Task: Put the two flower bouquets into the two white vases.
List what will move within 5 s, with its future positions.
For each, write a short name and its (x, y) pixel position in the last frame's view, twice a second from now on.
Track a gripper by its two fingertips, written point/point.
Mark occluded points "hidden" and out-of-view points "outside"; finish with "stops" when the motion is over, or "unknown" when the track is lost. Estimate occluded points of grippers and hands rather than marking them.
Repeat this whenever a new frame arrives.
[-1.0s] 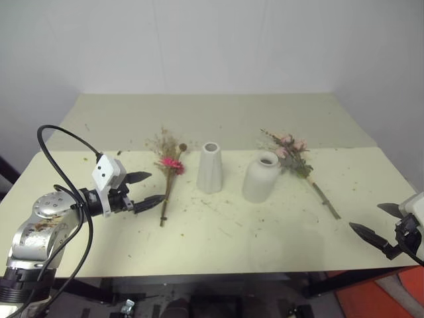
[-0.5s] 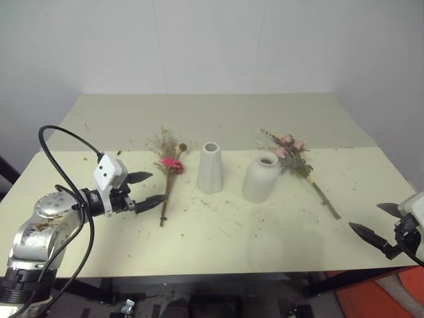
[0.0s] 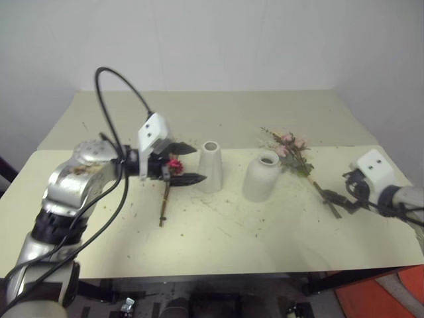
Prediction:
pale pink rose bouquet: (295, 162) (296, 160) (295, 160) (310, 114) (331, 38) (304, 38) (293, 51) (285, 62) (280, 81) (275, 96) (273, 105)
left gripper: (197, 150)/(207, 178) (211, 154)/(217, 181) (205, 156)/(212, 184) (195, 150)/(204, 176) (193, 152)/(202, 178) (190, 156)/(199, 182) (189, 153)/(199, 179) (188, 151)/(199, 178) (181, 153)/(194, 177) (165, 159)/(181, 178) (154, 173)/(172, 185)
right gripper: (343, 175)/(321, 191) (314, 159)/(303, 183) (307, 169)/(307, 180) (318, 136)/(317, 142) (311, 86)/(307, 89) (286, 83)/(282, 87) (277, 102)/(273, 105) (272, 119)/(268, 121) (275, 136)/(263, 143) (276, 157)/(260, 177) (274, 172)/(259, 201)

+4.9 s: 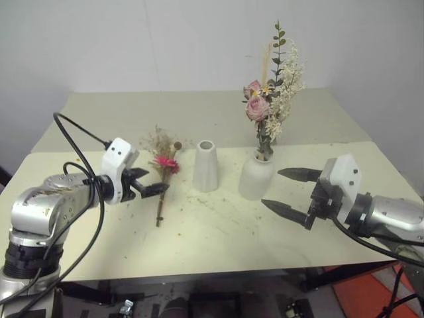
magenta daisy bouquet: (168, 169) (169, 169) (169, 162) (162, 140) (125, 51) (158, 31) (190, 45) (204, 59) (210, 76) (212, 94) (213, 101)
left gripper: (150, 172)/(170, 186) (168, 175)/(180, 181) (175, 177)/(183, 183) (173, 164)/(178, 168) (146, 79)/(150, 82) (180, 63)/(183, 65) (204, 81)/(207, 83) (214, 97)/(217, 100) (217, 116)/(220, 119) (216, 123)/(219, 133) (175, 120)/(180, 138)
right gripper: (278, 172)/(261, 200) (264, 171)/(255, 202) (265, 168)/(255, 199) (267, 171)/(256, 201) (278, 162)/(260, 189) (292, 165)/(268, 192) (297, 170)/(272, 195) (301, 169)/(275, 194) (303, 166)/(277, 192) stops

